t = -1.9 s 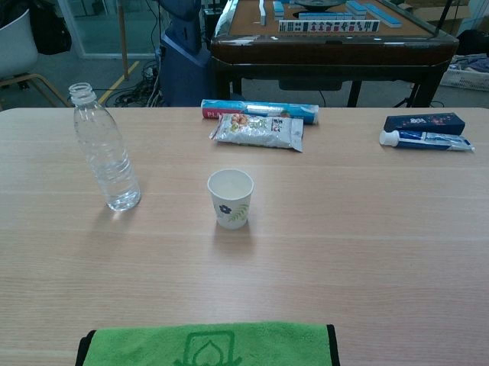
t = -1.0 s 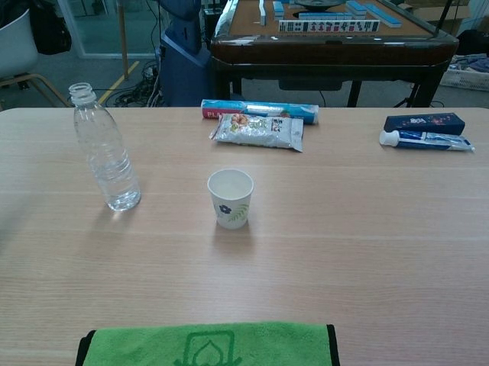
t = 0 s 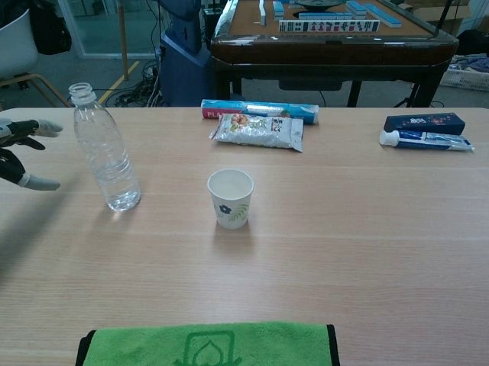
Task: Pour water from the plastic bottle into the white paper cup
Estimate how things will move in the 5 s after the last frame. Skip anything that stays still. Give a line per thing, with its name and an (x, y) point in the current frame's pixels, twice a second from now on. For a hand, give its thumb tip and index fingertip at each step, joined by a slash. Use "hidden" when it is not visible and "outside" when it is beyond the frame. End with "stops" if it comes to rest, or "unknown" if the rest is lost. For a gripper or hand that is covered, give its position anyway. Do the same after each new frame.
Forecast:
clear plastic bottle: (106, 151) (106, 151) (106, 151) (106, 151) (108, 151) (111, 152) (115, 152) (126, 153) (147, 160) (160, 163) (165, 162)
left robot hand: (60, 185)/(62, 128) (86, 182)/(85, 132) (104, 183)/(99, 134) (120, 181)/(112, 135) (130, 175)/(121, 137) (135, 173)/(125, 139) (140, 170)/(129, 138) (150, 174)/(141, 136) (162, 189)/(163, 143) (168, 193)/(180, 149) (165, 189)/(185, 149)

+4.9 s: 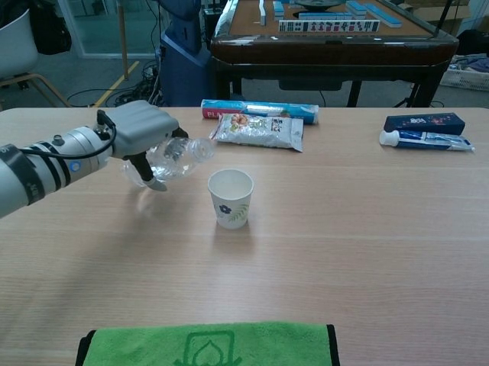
clear plastic bottle: (165, 162) (163, 161) (163, 161) (168, 161) (176, 160) (179, 153) (179, 148) (177, 144) (173, 143) (168, 146) (166, 147)
left robot hand: (166, 189)/(186, 149) (160, 186)/(183, 150) (156, 184)/(182, 151) (157, 184)/(186, 152) (163, 181)/(193, 151) (165, 173)/(196, 145) (165, 167)/(196, 140) (163, 162)/(194, 136) (159, 162)/(190, 136) (152, 164)/(185, 140) (150, 165)/(183, 141)

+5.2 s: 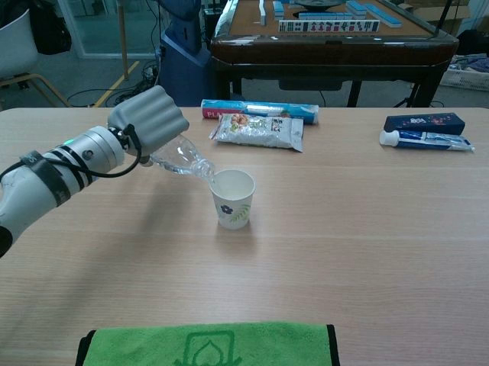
clear plastic bottle: (166, 147) (166, 147) (166, 148) (164, 150) (157, 149) (139, 140) (110, 131) (81, 118) (61, 116) (37, 131) (39, 148)
left robot hand: (150, 165)/(183, 141) (150, 165)/(183, 141) (151, 167)/(183, 140) (153, 171)/(180, 139) (150, 173)/(168, 134) (136, 164)/(145, 122) (122, 156)/(123, 112) (107, 143)/(92, 99) (93, 140)/(73, 98) (73, 149)/(52, 115) (73, 165)/(53, 132)

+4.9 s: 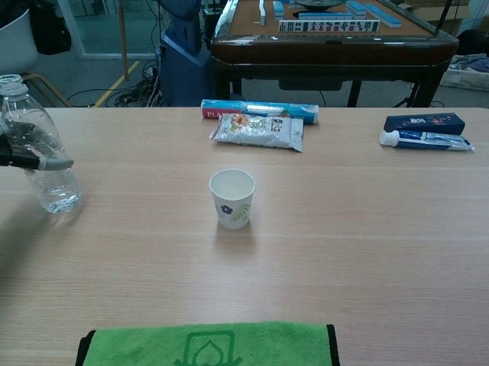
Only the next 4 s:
clear plastic bottle: (39, 146) (40, 159) (34, 163) (31, 167) stops
left robot hand: (73, 162)/(53, 130) (72, 178)/(52, 140) (65, 181)/(45, 144) (59, 184)/(39, 146) (52, 187)/(32, 144) (25, 189)/(8, 138) outside outside outside

